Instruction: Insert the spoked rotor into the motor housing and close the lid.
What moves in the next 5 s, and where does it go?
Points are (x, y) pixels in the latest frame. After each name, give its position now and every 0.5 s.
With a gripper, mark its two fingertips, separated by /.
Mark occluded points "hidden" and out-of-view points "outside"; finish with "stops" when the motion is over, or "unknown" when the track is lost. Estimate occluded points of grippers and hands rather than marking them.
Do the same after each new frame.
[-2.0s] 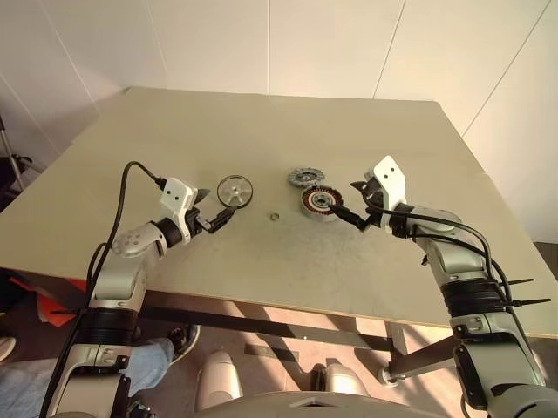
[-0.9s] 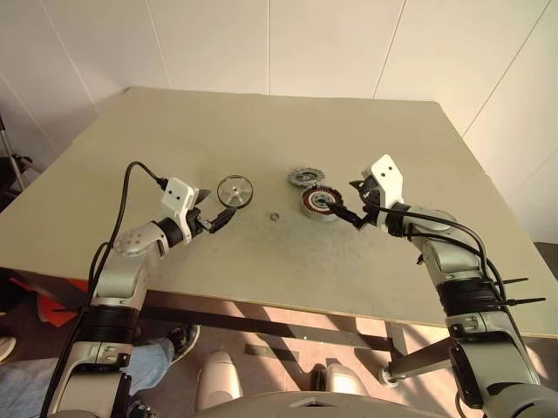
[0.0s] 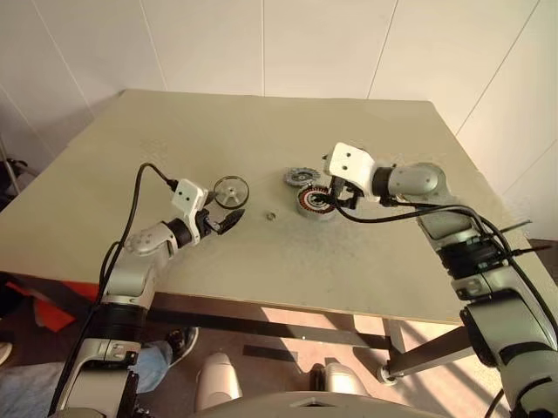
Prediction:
motor housing with copper coils: (317, 203) (318, 203) (316, 203) (316, 203) (316, 209) (314, 219) (306, 222) (306, 222) (308, 222) (310, 223) (314, 223)
grey ribbed lid: (303, 177) (303, 177) (302, 177) (302, 177) (300, 182) (296, 191) (293, 191) (291, 193) (293, 194) (295, 194) (298, 194)
left gripper: (245, 209)/(218, 192) (242, 216)/(216, 201) (242, 214)/(214, 199) (241, 214)/(214, 200) (240, 214)/(213, 200) (240, 214)/(213, 200) (242, 214)/(214, 199) (240, 215)/(213, 200) (236, 215)/(209, 201) (232, 216)/(205, 201) (228, 216)/(202, 201)
right gripper: (314, 197)/(323, 158) (310, 217)/(314, 177) (326, 230)/(328, 187) (321, 223)/(324, 188) (319, 227)/(323, 193) (320, 238)/(323, 202) (306, 244)/(312, 204) (294, 250)/(303, 200) (275, 243)/(284, 201) (257, 237)/(266, 202) (244, 231)/(253, 203)

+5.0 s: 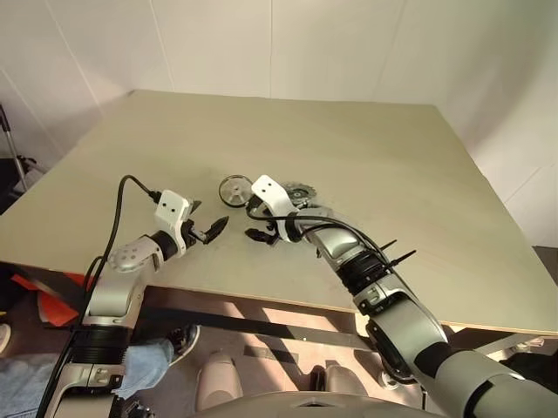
motor housing with copper coils: (314, 223) (318, 220) (323, 218) (331, 219) (334, 219) (326, 222) stops
grey ribbed lid: (298, 194) (299, 193) (303, 192) (310, 192) (309, 193) (297, 197) stops
left gripper: (228, 216)/(202, 201) (230, 217)/(204, 202) (234, 219)/(207, 204) (235, 220)/(208, 205) stops
right gripper: (244, 231)/(253, 203) (252, 228)/(261, 202) (261, 225)/(269, 200) (273, 222)/(277, 214) (282, 224)/(285, 216) (302, 201)/(307, 195) (315, 215)/(320, 209) (316, 220)/(322, 214) (312, 220)/(319, 215) (312, 216)/(318, 211) (312, 205)/(317, 200)

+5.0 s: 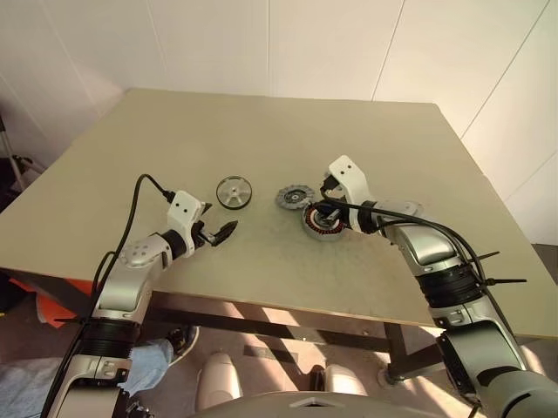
right gripper: (312, 205)/(317, 200) (313, 212)/(318, 206) (319, 217)/(324, 211) (326, 210)/(332, 205) (327, 213)/(332, 208) (322, 215)/(327, 210) (320, 214)/(325, 209) (318, 215)/(323, 209) (317, 215)/(322, 210) (322, 214)/(327, 208) (315, 205)/(320, 199)

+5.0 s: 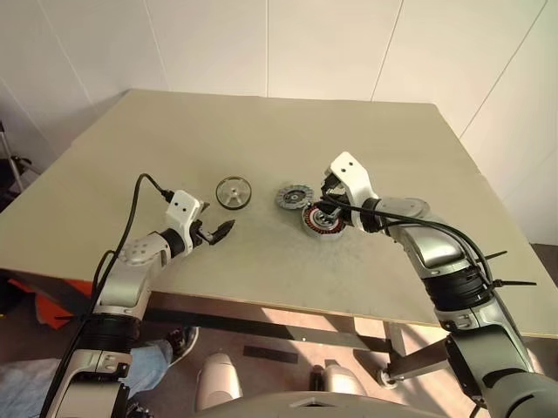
left gripper: (235, 219)/(210, 203) (235, 220)/(209, 204) (235, 221)/(208, 205) (234, 221)/(208, 205) (233, 221)/(208, 205) (230, 216)/(204, 202) (227, 209)/(200, 198) (223, 204)/(195, 197) (218, 197)/(191, 195) (226, 193)/(204, 197) (247, 186)/(239, 191)
right gripper: (315, 205)/(320, 199) (314, 206)/(319, 201) (314, 214)/(319, 209) (316, 208)/(322, 203) (319, 202)/(324, 198) (322, 209)/(327, 204) (325, 211)/(330, 206) (323, 213)/(328, 208) (323, 207)/(328, 203) (324, 198)/(329, 194) (326, 195)/(331, 190)

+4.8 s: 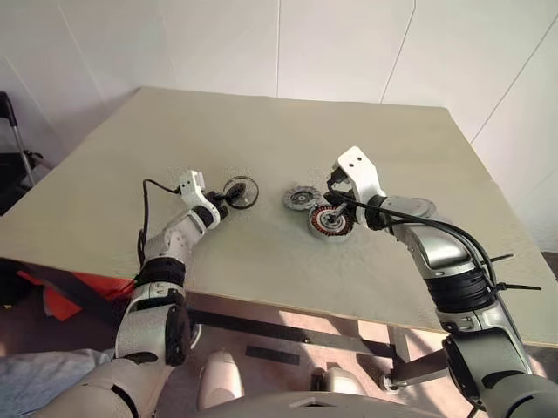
spoked rotor: (241, 192) (248, 185) (259, 190) (259, 189) (258, 189) (260, 189) (262, 189) (259, 187) (273, 176) (313, 190) (332, 207)
left gripper: (244, 184)/(234, 189) (251, 190)/(247, 195) (278, 182)/(273, 191) (263, 184)/(259, 194) (249, 187)/(244, 197) (248, 186)/(243, 197) (253, 182)/(250, 195) (256, 180)/(255, 191) (270, 173)/(270, 181) (307, 185)/(306, 193) (318, 199)/(317, 208)
right gripper: (323, 196)/(329, 192) (330, 192)/(335, 188) (352, 187)/(357, 181) (351, 187)/(355, 181) (350, 186)/(354, 180) (350, 186)/(354, 180) (350, 186)/(354, 180) (351, 185)/(355, 179) (370, 183)/(375, 177) (394, 187)/(399, 182) (397, 189)/(401, 184)

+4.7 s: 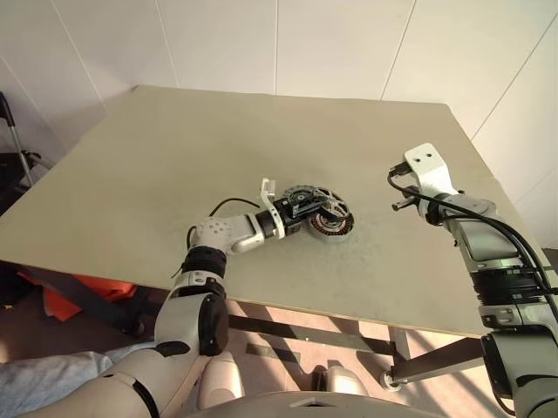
motor housing with copper coils: (330, 223) (331, 223) (332, 223) (332, 223) (332, 223) (330, 223) (329, 221) (323, 221) (322, 218) (328, 210) (291, 207)
grey ribbed lid: (301, 198) (301, 198) (302, 198) (303, 198) (302, 198) (301, 198) (299, 197) (293, 198) (299, 191) (329, 188) hidden
spoked rotor: (331, 204) (332, 209) (332, 214) (332, 219) (332, 219) (331, 219) (330, 218) (323, 217) (322, 215) (327, 204) (292, 203)
left gripper: (324, 198)/(323, 206) (314, 200)/(312, 209) (304, 203)/(301, 212) (294, 205)/(290, 214) (273, 200)/(268, 205) (252, 202)/(247, 202) (243, 215)/(239, 214) (242, 214)/(238, 213) (240, 214)/(235, 213) (236, 216)/(232, 215) (227, 221)/(222, 220)
right gripper: (402, 191)/(406, 185) (394, 188)/(398, 183) (385, 185)/(389, 180) (367, 183)/(371, 178) (359, 185)/(363, 180) (351, 210)/(352, 204) (346, 224)/(344, 217) (337, 226)/(335, 219) (332, 224)/(331, 217) (323, 221)/(327, 215) (276, 204)/(278, 195)

